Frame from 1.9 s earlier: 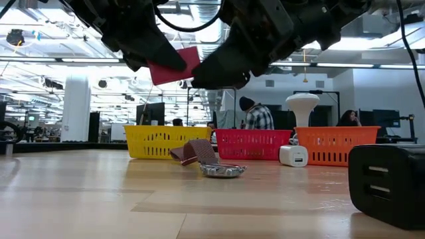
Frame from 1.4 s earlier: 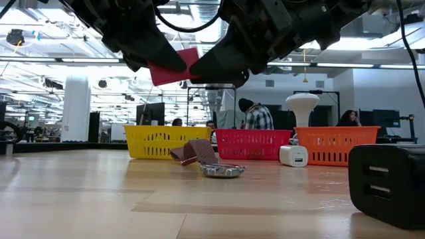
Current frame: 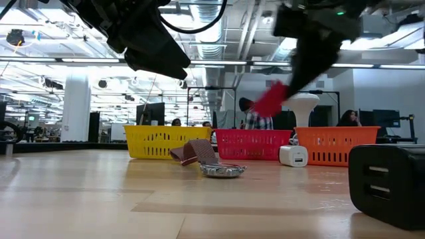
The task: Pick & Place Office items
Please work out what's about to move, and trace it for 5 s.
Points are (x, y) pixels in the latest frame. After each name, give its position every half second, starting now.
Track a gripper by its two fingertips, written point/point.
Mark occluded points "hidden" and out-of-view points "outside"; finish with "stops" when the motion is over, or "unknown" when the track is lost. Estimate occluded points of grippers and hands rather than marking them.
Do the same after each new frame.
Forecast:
red sticky note pad: (271, 100) (328, 119) hidden hidden hidden hidden hidden hidden hidden hidden hidden
silver watch with brown strap: (207, 159) (207, 159) (207, 159) (207, 159) (208, 159) (214, 160) (218, 159) stops
robot's left gripper: (186, 76)/(188, 65) (186, 76)/(188, 65) (186, 76)/(188, 65) (185, 77)/(187, 68) (186, 135)/(179, 144) (201, 148)/(198, 158) (211, 84)/(211, 84) (205, 90)/(204, 90) (220, 130)/(208, 150) (227, 130)/(212, 152) (227, 138)/(209, 160)
robot's right gripper: (284, 98)/(283, 99) (340, 117)/(340, 117) (359, 134)/(356, 128) (329, 86)/(327, 84) (301, 50)/(295, 57) (294, 46)/(288, 53) (295, 49)/(289, 55) stops

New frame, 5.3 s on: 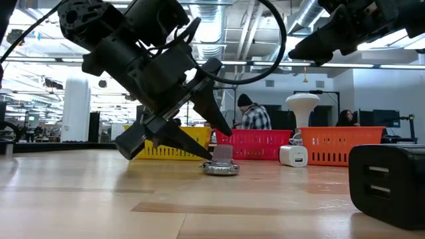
silver watch with brown strap: (221, 161) (223, 161) (224, 160) (222, 128) (205, 88) (170, 106) (160, 111) (163, 110) (163, 112) (166, 112) (171, 110)
robot's left gripper: (230, 137)/(212, 158) (239, 144)/(221, 166) (237, 151)/(230, 160) (233, 140)/(232, 140) (205, 66)/(205, 66) (162, 107)/(162, 108) (164, 105)/(164, 106) (170, 100)/(170, 100) (170, 100)/(170, 101) (169, 99)/(171, 101) (173, 100)/(175, 101)

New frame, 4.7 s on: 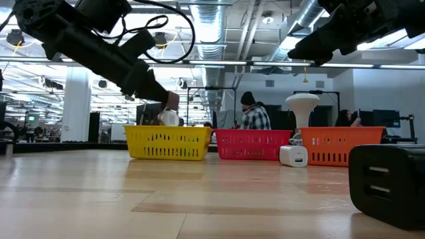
silver watch with brown strap: (168, 112) (173, 109) (180, 109) (188, 123) (193, 131) stops
robot's left gripper: (173, 100)/(175, 101) (176, 97)/(179, 97) (181, 96)/(183, 93) (182, 97)/(182, 96) stops
robot's right gripper: (295, 48)/(288, 55) (295, 48)/(288, 55) (295, 48)/(288, 55) (295, 48)/(288, 55) (290, 52)/(285, 60) (273, 78)/(268, 83) (270, 125)/(263, 125) (292, 147)/(280, 142) (295, 151)/(284, 146) (296, 155)/(284, 151) (295, 155)/(285, 151)

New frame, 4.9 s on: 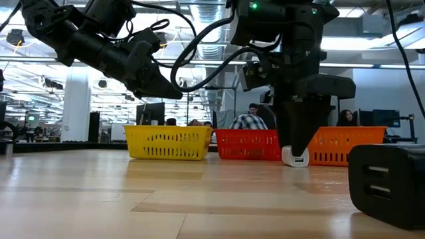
white USB charger: (296, 156) (292, 156) (289, 156) (300, 149) (278, 108) (260, 116) (246, 120) (241, 122) hidden hidden hidden
robot's right gripper: (295, 155)/(284, 151) (298, 155)/(291, 152) (291, 154)/(283, 151) (305, 148)/(293, 145) (282, 107)/(271, 107) (261, 114)/(257, 113) (244, 122)/(245, 120) (238, 120)/(245, 121) (240, 142)/(248, 141) (244, 142)/(254, 140) (251, 135)/(260, 133)

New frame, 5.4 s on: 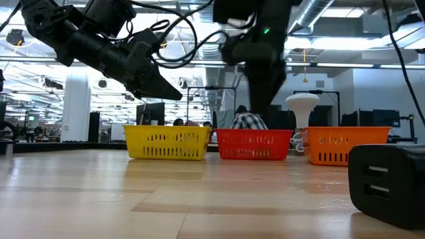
gold watch with pale band: hidden hidden hidden hidden hidden hidden hidden hidden (402, 147) (354, 76) (316, 60)
robot's left gripper: (182, 98)/(182, 98) (180, 100)/(180, 100) (180, 99)/(180, 99) (182, 97)/(182, 96) (184, 92)/(184, 92) (189, 78)/(189, 78) (192, 66)/(193, 65) (192, 67)/(192, 67) (193, 66)/(193, 66) (195, 55)/(195, 55) (200, 7)/(199, 3)
robot's right gripper: (254, 114)/(261, 115) (290, 95)/(287, 100) (345, 80)/(324, 91) (416, 61)/(378, 82) outside outside outside outside outside (355, 74)/(353, 74) (308, 59)/(307, 59)

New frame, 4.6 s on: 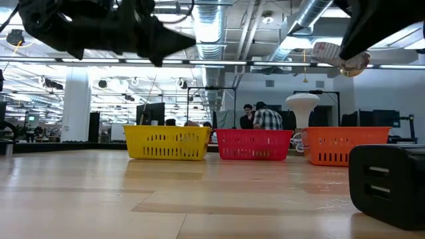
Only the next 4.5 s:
gold watch with pale band: (342, 58) (309, 60) (279, 48) (245, 49) (241, 52) (242, 54) (239, 58) (232, 63) (227, 73) (211, 99)
robot's left gripper: (196, 46)/(196, 46) (201, 3)/outside (223, 31)/(223, 27) (236, 47)/(239, 47) (236, 48)/(239, 47) (237, 48)/(238, 47) (237, 48)/(238, 48) (237, 48)/(238, 48) (235, 55)/(235, 55) (220, 78)/(221, 79)
robot's right gripper: (341, 60)/(340, 60) (302, 54)/(301, 54) (270, 33)/(269, 34) (240, 20)/(240, 22) (226, 26)/(225, 27) (234, 33)/(233, 34) (235, 37)/(234, 39) (235, 46)/(234, 49) (242, 67)/(240, 70) (244, 71)/(243, 75)

